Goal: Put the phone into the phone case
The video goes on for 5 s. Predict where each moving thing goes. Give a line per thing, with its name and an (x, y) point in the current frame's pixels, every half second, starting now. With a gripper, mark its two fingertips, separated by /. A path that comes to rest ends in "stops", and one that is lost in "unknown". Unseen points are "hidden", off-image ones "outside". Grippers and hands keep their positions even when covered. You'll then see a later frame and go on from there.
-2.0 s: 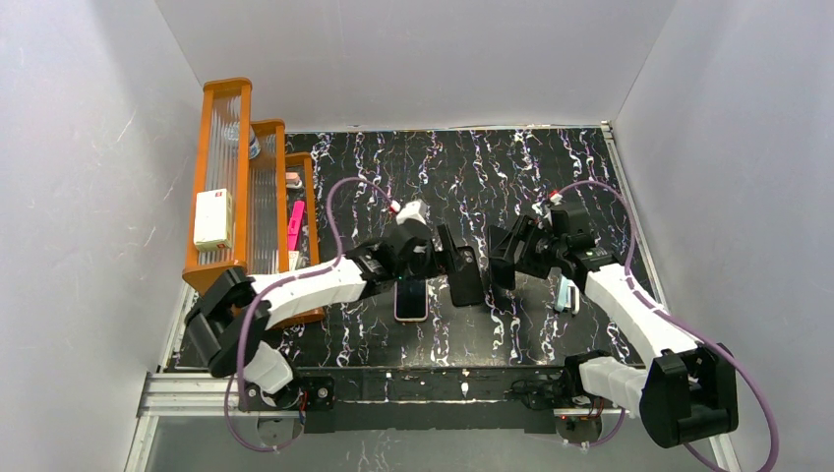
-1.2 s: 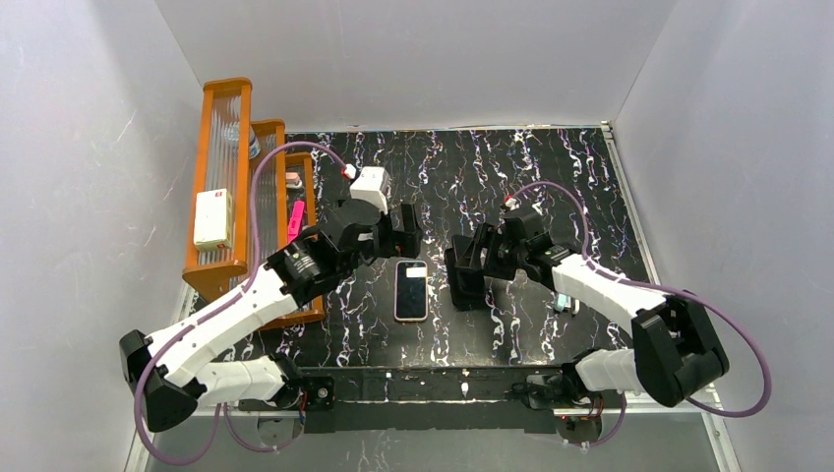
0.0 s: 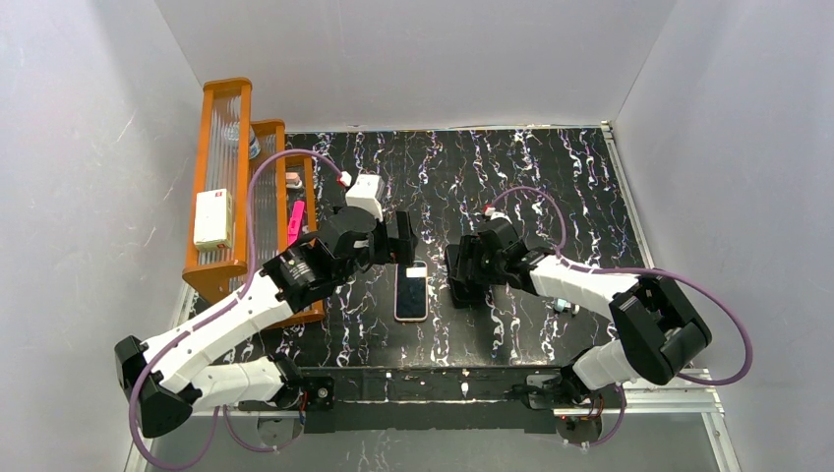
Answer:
robot's left gripper: (375, 233)/(416, 237) (378, 237)/(419, 242) (382, 240)/(423, 245) (389, 243)/(428, 248) (415, 265)/(440, 266) (434, 280)/(453, 279) (451, 273)/(458, 273) stops
robot's right gripper: (454, 274)/(478, 277) (453, 275)/(478, 277) (453, 274)/(482, 277) (457, 272)/(482, 273) (474, 273)/(489, 276) (480, 282)/(487, 284) (480, 285)/(483, 286) (479, 283)/(485, 286) (478, 280)/(485, 284) (473, 280)/(484, 285) (470, 276)/(483, 285)

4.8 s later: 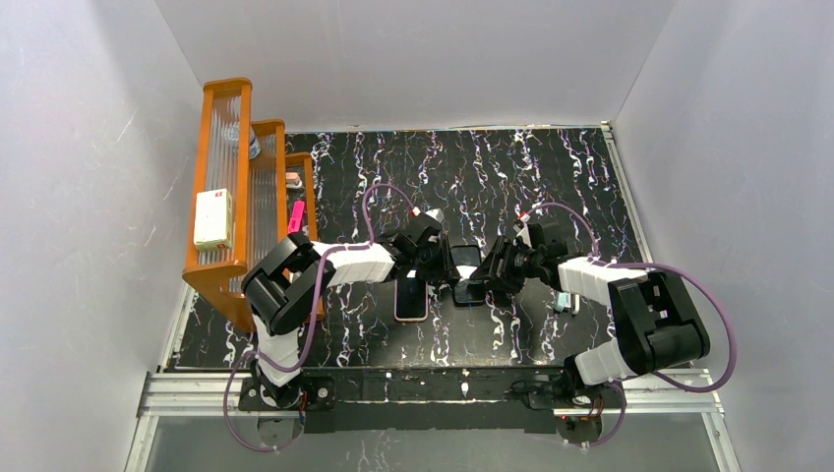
black phone: (468, 275) (468, 275) (468, 275) (468, 275) (467, 274) (465, 274) (466, 274) (465, 274) (462, 268) (464, 252) (460, 250)
black phone case: (468, 275) (468, 275) (468, 275) (468, 275) (467, 274) (465, 274) (466, 274) (465, 274) (462, 268) (464, 252) (460, 250)
robot's left gripper: (453, 278)/(459, 277) (451, 279)/(460, 278) (452, 273)/(460, 271) (454, 269)/(456, 269) (452, 270)/(456, 269) (451, 269)/(456, 268) (452, 270)/(457, 269) (451, 270)/(456, 269) (429, 260)/(458, 256) (421, 212)/(441, 204) (436, 216)/(443, 210)
robot's right gripper: (470, 276)/(483, 285) (477, 266)/(487, 271) (478, 257)/(484, 261) (476, 259)/(481, 262) (475, 255)/(480, 261) (473, 253)/(478, 259) (470, 259)/(475, 265) (471, 263)/(473, 265) (468, 258)/(469, 259) (470, 241)/(470, 242) (468, 239)/(466, 240)

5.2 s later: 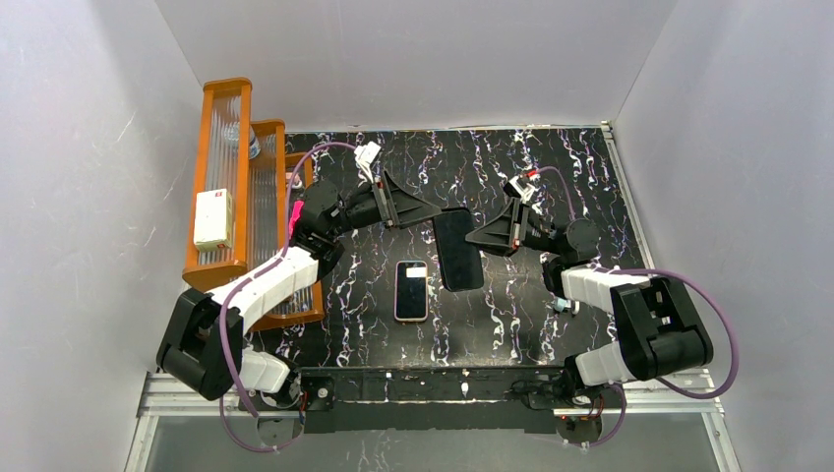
black phone: (457, 249) (459, 248) (457, 249) (455, 238) (455, 242) (455, 252) (454, 254) (452, 254) (451, 248) (450, 232) (451, 229)
black phone case: (457, 249) (459, 248) (457, 249) (455, 238) (455, 242) (455, 252) (454, 254) (452, 254) (451, 248) (450, 232) (451, 229)
robot's left gripper: (438, 213)/(441, 210) (445, 217)/(445, 216) (444, 223)/(446, 220) (446, 246)/(451, 240) (453, 252)/(455, 250) (448, 250)/(453, 244) (453, 247)/(454, 246) (451, 248)/(453, 248) (450, 244)/(452, 244) (445, 221)/(447, 219) (449, 222)/(450, 220)

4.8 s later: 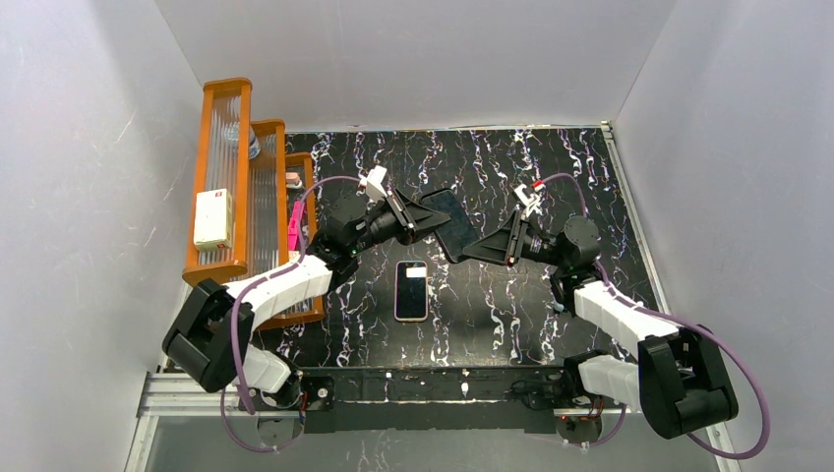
black phone: (451, 224) (452, 238) (453, 254) (454, 259) (455, 263) (455, 267) (456, 268) stops
black phone case: (451, 224) (452, 238) (453, 254) (454, 259) (455, 263) (455, 267) (456, 268) stops
robot's left gripper: (447, 219)/(448, 216) (449, 235)/(450, 232) (451, 250)/(452, 245) (450, 256)/(451, 251) (451, 261)/(452, 254) (449, 269)/(452, 259) (448, 274)/(451, 263) (449, 275)/(452, 264) (451, 277)/(455, 265) (451, 274)/(453, 267) (453, 279)/(455, 274)
robot's right gripper: (462, 248)/(462, 250) (462, 252)/(463, 261) (463, 267)/(466, 274) (463, 269)/(466, 277) (464, 272)/(466, 277) (463, 271)/(465, 276) (463, 271)/(465, 275) (463, 270)/(464, 274) (463, 274)/(465, 278) (465, 276)/(467, 280) (468, 280)/(478, 293)

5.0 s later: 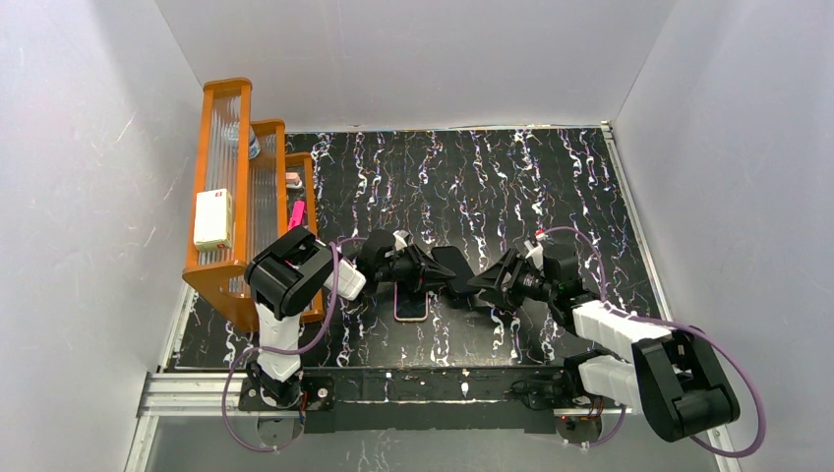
black phone: (455, 274) (456, 276) (455, 278) (453, 279) (452, 279) (452, 279) (451, 279) (453, 280) (463, 283) stops
black phone case: (455, 274) (456, 276) (455, 278) (453, 279) (452, 279) (452, 279) (451, 279) (453, 280) (463, 283) stops
robot's left gripper: (453, 280)/(455, 275) (460, 287)/(465, 276) (445, 294)/(457, 278) (429, 266)/(446, 258) (424, 246)/(438, 241) (432, 250)/(446, 246) (435, 254)/(447, 250) (434, 254)/(447, 251) (436, 263)/(450, 260) stops
robot's right gripper: (469, 281)/(479, 294) (472, 290)/(481, 302) (477, 288)/(485, 298) (481, 288)/(486, 294) (474, 311)/(478, 314) (466, 307)/(468, 308) (459, 307)/(459, 307) (464, 305)/(465, 305) (482, 301)/(486, 303) (490, 297)/(491, 298) (495, 296)/(495, 296)

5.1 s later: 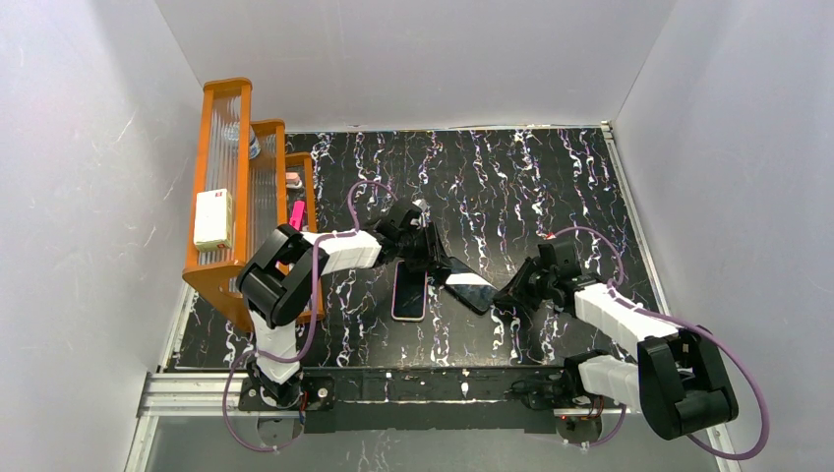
black phone: (469, 286) (470, 287) (471, 287) (477, 292) (489, 303) stops
black phone case: (469, 286) (470, 287) (471, 287) (477, 292) (489, 303) stops
robot's left gripper: (440, 271)/(452, 267) (443, 275)/(455, 271) (443, 275)/(455, 270) (446, 278)/(458, 273) (456, 298)/(469, 295) (447, 301)/(461, 299) (462, 314)/(470, 313) (453, 294)/(460, 293) (448, 278)/(459, 275) (462, 303)/(471, 300) (459, 282)/(468, 279)
robot's right gripper: (496, 296)/(496, 296) (500, 299)/(500, 299) (498, 299)/(498, 299) (499, 297)/(502, 304) (504, 283)/(524, 303) (503, 279)/(529, 296) (492, 271)/(517, 284) (487, 277)/(509, 290) (489, 267)/(514, 282) (487, 276)/(513, 290) (479, 285)/(497, 301)

